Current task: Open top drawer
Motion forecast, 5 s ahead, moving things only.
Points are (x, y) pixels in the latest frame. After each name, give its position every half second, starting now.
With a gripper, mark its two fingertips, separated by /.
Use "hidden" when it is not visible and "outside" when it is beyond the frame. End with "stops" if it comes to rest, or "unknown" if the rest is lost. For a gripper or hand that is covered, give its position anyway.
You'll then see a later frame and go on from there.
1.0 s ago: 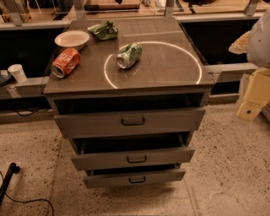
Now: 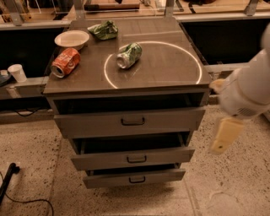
gray drawer with black handle: (130, 116) (130, 116) (130, 116) (130, 116) (130, 116) (130, 116) (130, 116) (130, 120) (130, 123) (131, 129) (131, 132)
robot gripper with yellow fingers: (210, 86)/(215, 152) (191, 104)/(200, 167) (189, 106)/(198, 167) (185, 105)/(192, 161) (180, 104)/(187, 155) (175, 104)/(181, 149) (173, 106)/(176, 140) (172, 112)/(178, 146) (173, 117)/(179, 154) (173, 125)/(182, 163) (172, 127)/(182, 168)

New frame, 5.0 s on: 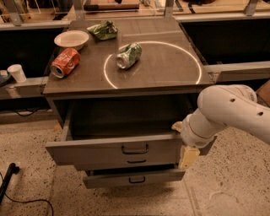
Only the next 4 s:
gray drawer with black handle: (131, 132) (131, 132) (132, 133) (132, 134) (132, 134) (132, 135) (132, 139) (133, 144) (134, 149)
robot gripper with yellow fingers: (172, 127)/(182, 168) (171, 125)/(177, 148) (171, 123)/(173, 129) (165, 123)/(167, 127) (157, 130)/(160, 134) (157, 136)/(160, 139) (157, 133)/(163, 146) (156, 126)/(168, 153) (155, 119)/(173, 160)

